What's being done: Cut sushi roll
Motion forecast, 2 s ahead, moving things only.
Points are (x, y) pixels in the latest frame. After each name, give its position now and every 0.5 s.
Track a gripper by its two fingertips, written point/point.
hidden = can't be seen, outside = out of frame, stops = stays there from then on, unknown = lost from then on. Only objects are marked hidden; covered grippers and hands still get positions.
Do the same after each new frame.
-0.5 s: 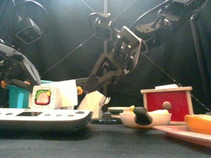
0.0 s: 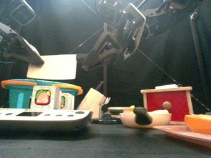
toy cleaver with black handle: (57, 66) (52, 64) (52, 74) (50, 78) (49, 88)
robot's left gripper: (50, 56)/(45, 52) (42, 58)/(36, 54) (41, 68)/(36, 64) (41, 69)/(35, 65) (39, 83)/(33, 81)
robot's right gripper: (86, 55)/(87, 58) (85, 52)/(85, 56) (85, 58)/(85, 62) (85, 64)/(85, 67) (85, 77)/(86, 80)

